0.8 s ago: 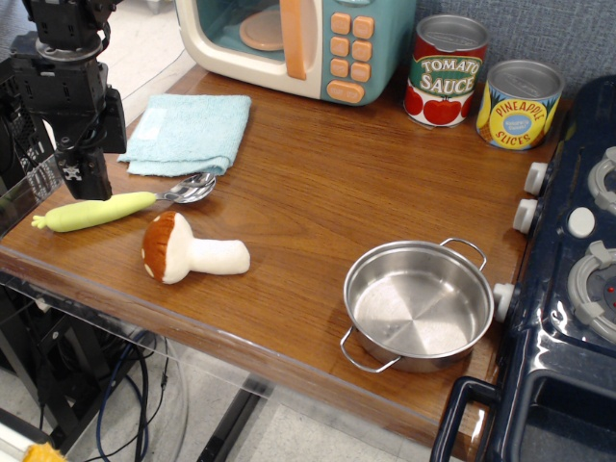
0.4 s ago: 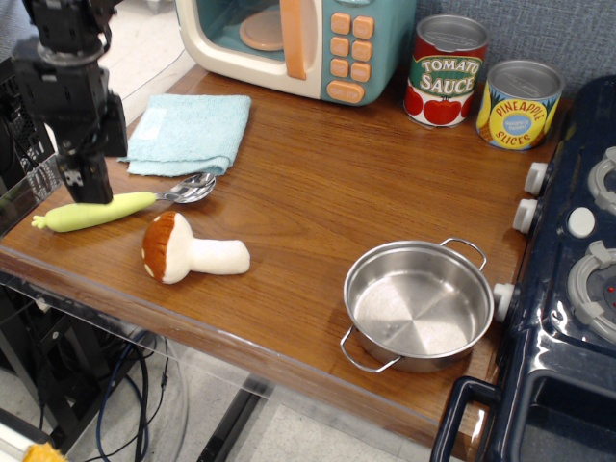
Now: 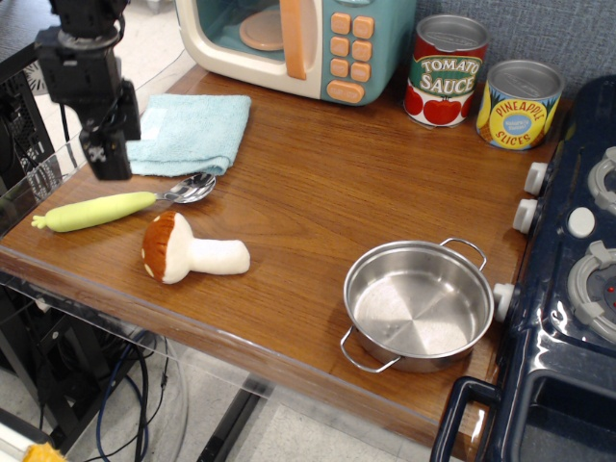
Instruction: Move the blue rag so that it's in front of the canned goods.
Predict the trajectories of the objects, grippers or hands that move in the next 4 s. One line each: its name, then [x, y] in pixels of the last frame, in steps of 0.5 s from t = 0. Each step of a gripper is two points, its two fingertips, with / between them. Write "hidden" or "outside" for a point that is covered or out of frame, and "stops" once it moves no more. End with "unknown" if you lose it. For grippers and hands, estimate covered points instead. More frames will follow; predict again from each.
light blue folded rag: [189, 134] [189, 134] [189, 134] [190, 134] [260, 144] [353, 161] [422, 180] [449, 192] [452, 195]
black robot gripper: [114, 179]/[131, 139] [134, 170]/[150, 133] [154, 162]/[169, 127] [172, 156]/[185, 122] [241, 167]/[254, 132] [332, 182]/[349, 145] [397, 200]/[420, 163] [423, 213]/[448, 175] [413, 186]/[443, 143]

